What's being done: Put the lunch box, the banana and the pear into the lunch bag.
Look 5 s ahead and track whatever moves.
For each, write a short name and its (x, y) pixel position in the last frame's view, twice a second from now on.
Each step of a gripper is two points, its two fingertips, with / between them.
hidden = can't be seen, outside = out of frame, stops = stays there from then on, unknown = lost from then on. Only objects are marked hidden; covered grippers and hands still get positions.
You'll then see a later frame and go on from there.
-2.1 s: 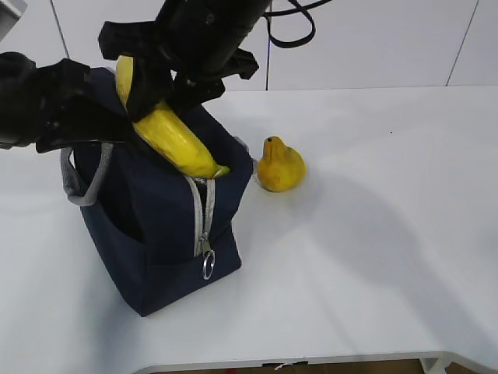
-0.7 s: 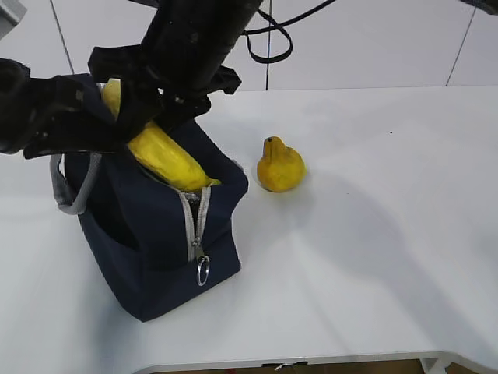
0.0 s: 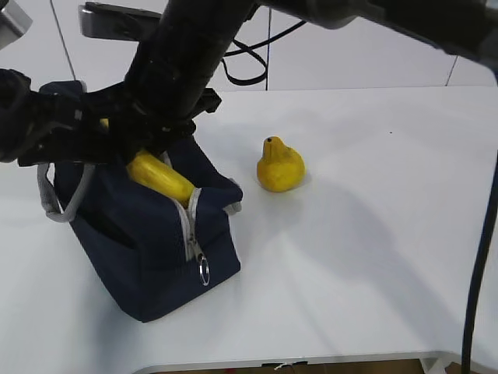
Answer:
yellow banana: (146, 164) (109, 99) (131, 56) (119, 73) (140, 136) (138, 143) (137, 150) (135, 165) hidden hidden hidden
navy zippered lunch bag: (146, 203) (146, 199) (137, 191) stops
robot's left gripper: (115, 152)/(116, 152) (106, 156)/(107, 156) (82, 143)/(83, 143) (79, 141)/(80, 141) (78, 142)/(79, 142) (78, 142)/(79, 142) (79, 142)/(80, 142) (81, 140)/(82, 140) (82, 140)/(83, 140) (82, 140)/(83, 140) (83, 145)/(84, 145)
robot's right gripper: (107, 166)/(133, 160) (78, 84)/(108, 86) (102, 25)/(129, 40) (83, 33)/(111, 53) (109, 111)/(133, 126) (95, 106)/(119, 122) (111, 129)/(134, 141) (111, 157)/(135, 160) (109, 167)/(142, 165) (124, 117)/(160, 107) (209, 103)/(234, 77)

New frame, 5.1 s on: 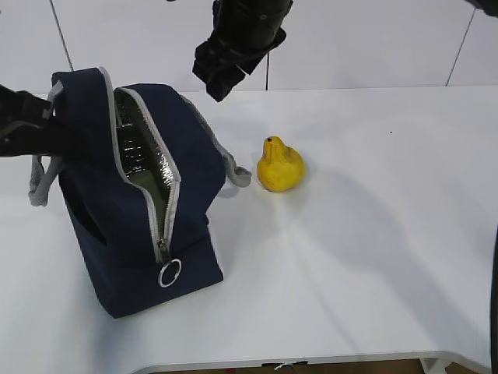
robot's right gripper: (212, 96)/(238, 70) (259, 42)/(291, 25) (305, 90)/(337, 74) (309, 138)/(342, 121) (303, 163)/(332, 139) (275, 157)/(298, 126) (270, 170)/(288, 136) (255, 157)/(278, 134) (253, 152)/(276, 129) (255, 144)/(271, 130) (258, 141)/(268, 133)

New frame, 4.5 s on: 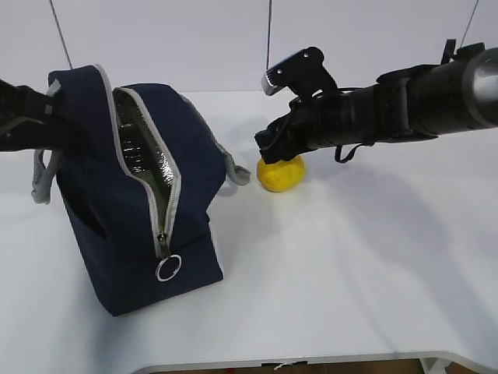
robot's right gripper: (255, 144)/(271, 131) (258, 141)/(268, 133) (259, 136)/(268, 129) (254, 136)/(264, 128) (247, 138)/(263, 126) (250, 144)/(269, 130) (256, 139)/(264, 133) (258, 138)/(263, 134) (263, 132)/(265, 130) (264, 126)/(267, 125) (265, 125)/(267, 123)

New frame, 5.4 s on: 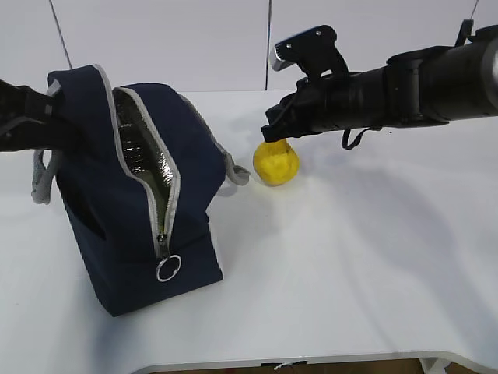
yellow pear: (276, 157) (277, 136) (277, 114) (274, 93) (249, 91) (198, 88) (182, 84) (156, 115) (156, 153) (158, 171) (145, 162)
robot's left gripper: (81, 138)/(82, 138) (81, 138)/(82, 138) (81, 138)/(82, 138) (82, 137)/(83, 137) (88, 131)/(89, 131) (90, 128)/(91, 128) (91, 129)/(92, 129) (94, 137)/(95, 136) (94, 140)/(95, 140) stops
robot's right gripper: (265, 120)/(267, 118) (267, 109)/(268, 108) (273, 68)/(274, 68) (269, 34)/(270, 33) (240, 32)/(241, 31) (188, 18)/(189, 17) (159, 8)/(160, 7) (132, 40)/(133, 39) (118, 95)/(119, 94) (113, 124)/(114, 123) (94, 111)/(95, 110)

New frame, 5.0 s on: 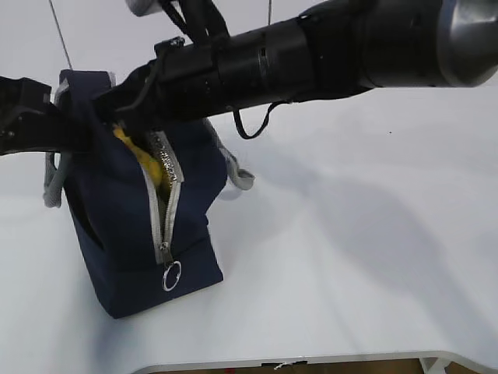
yellow pear: (145, 162) (146, 174) (148, 185) (148, 187) (148, 186) hidden hidden hidden hidden hidden hidden
navy zippered lunch bag: (141, 192) (140, 192) (140, 192) (140, 192) (140, 190) (143, 187) (146, 184) (146, 184) (146, 183) (144, 186) (144, 187)
robot's left gripper: (92, 142)/(93, 141) (91, 143)/(92, 143) (91, 145)/(92, 145) (91, 145)/(92, 144) (90, 141)/(91, 141) (92, 134)/(93, 134) (98, 124)/(99, 123) (97, 122)/(98, 122) (96, 119)/(96, 118) (100, 126)/(100, 126) (100, 127)/(101, 127)
robot's right gripper: (94, 111)/(95, 110) (95, 132)/(105, 124) (105, 137)/(120, 121) (132, 122)/(148, 106) (188, 88)/(207, 84) (226, 98)/(244, 101) (211, 113)/(227, 117) (210, 119)/(224, 122) (210, 121)/(224, 123) (196, 118)/(207, 121) (191, 123)/(200, 126)

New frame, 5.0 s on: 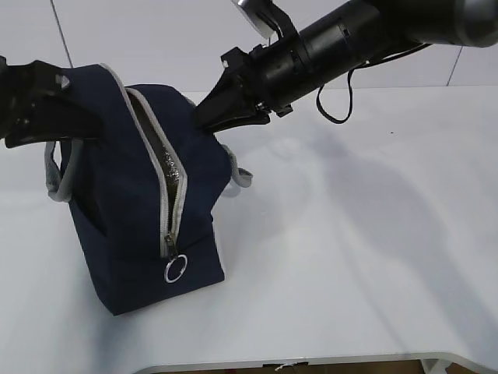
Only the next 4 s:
navy zippered lunch bag: (144, 187) (144, 187) (144, 187) (144, 187) (143, 187) (142, 185) (172, 173) (215, 163) (255, 161)
robot's left gripper: (100, 127)/(101, 127) (100, 126)/(101, 126) (100, 126)/(101, 126) (100, 126)/(100, 126) (99, 129)/(100, 128) (100, 128)/(101, 128) (150, 107)/(151, 107) (175, 92)/(176, 91) (217, 98)/(217, 97)
robot's right gripper: (191, 123)/(200, 126) (187, 117)/(193, 120) (189, 106)/(203, 109) (187, 121)/(201, 125) (188, 123)/(189, 123) (188, 119)/(189, 119) (198, 96)/(199, 96) (244, 78)/(244, 78) (284, 90)/(285, 89)

